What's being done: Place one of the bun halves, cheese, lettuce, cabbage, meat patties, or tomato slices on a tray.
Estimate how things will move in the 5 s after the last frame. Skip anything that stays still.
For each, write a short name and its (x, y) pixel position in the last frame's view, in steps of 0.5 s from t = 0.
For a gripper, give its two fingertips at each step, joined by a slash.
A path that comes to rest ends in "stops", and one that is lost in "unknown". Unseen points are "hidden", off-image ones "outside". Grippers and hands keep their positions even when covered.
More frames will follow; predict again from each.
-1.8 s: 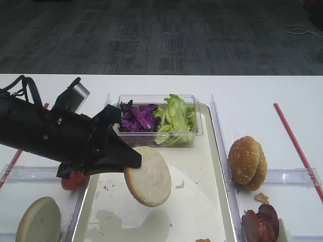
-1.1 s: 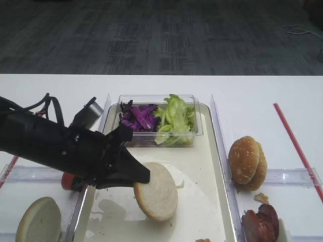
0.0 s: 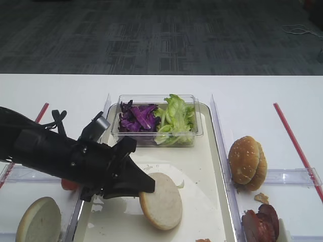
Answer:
pale flat bun half: (160, 201) (163, 202) (162, 204) (165, 208) (167, 210) stops
robot's left gripper: (151, 191)/(154, 188) (150, 191)/(160, 181) (149, 192)/(161, 180) (144, 194)/(158, 184) (138, 188)/(153, 179) (130, 168)/(146, 162) (121, 157)/(139, 152) (100, 158)/(118, 156) (76, 155)/(95, 157) (45, 135)/(65, 138) (1, 124)/(23, 125)

